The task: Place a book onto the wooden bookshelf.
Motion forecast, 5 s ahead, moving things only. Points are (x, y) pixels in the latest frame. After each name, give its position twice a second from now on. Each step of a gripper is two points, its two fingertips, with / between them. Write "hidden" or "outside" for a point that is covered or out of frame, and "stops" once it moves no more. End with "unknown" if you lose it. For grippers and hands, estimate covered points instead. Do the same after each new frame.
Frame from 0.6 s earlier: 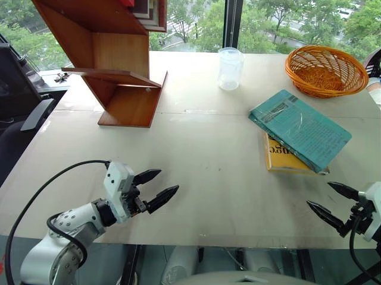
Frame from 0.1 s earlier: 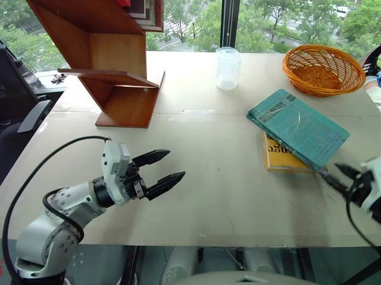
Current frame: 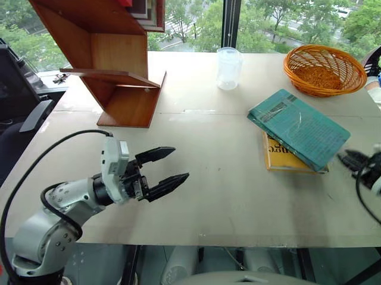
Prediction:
teal book: (299, 129) (282, 125) (264, 121) (258, 118) (254, 116) (251, 116) (245, 118) (245, 118) (245, 118) (225, 84) (205, 51)
yellow book: (292, 142) (281, 140) (270, 138) (260, 136) (255, 135) stops
left gripper: (176, 148)/(189, 173) (171, 148)/(186, 172) (166, 148)/(183, 171) (163, 148)/(181, 171) (161, 148)/(180, 169) (154, 148)/(175, 167) (158, 138)/(174, 152) (192, 115)/(187, 123) (232, 118)/(224, 132) (208, 85)/(202, 98) (184, 52)/(180, 63)
right gripper: (345, 150)/(337, 154) (318, 145)/(314, 149) (292, 141)/(291, 144) (285, 130)/(284, 132) (286, 113)/(286, 116) (273, 117)/(273, 119) (278, 127)/(275, 136) (297, 128)/(282, 162) (298, 141)/(276, 173) (305, 126)/(282, 157) (312, 111)/(289, 142)

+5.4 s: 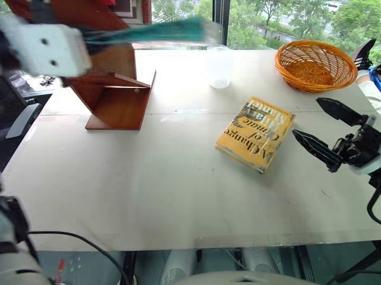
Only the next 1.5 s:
teal book: (149, 33) (130, 46) (111, 59) (95, 69)
left gripper: (130, 32)/(127, 42) (131, 48)/(134, 63) (133, 65)/(140, 85) (150, 100)/(160, 119)
right gripper: (316, 99)/(292, 129) (307, 99)/(285, 132) (298, 98)/(279, 135) (291, 94)/(274, 134)

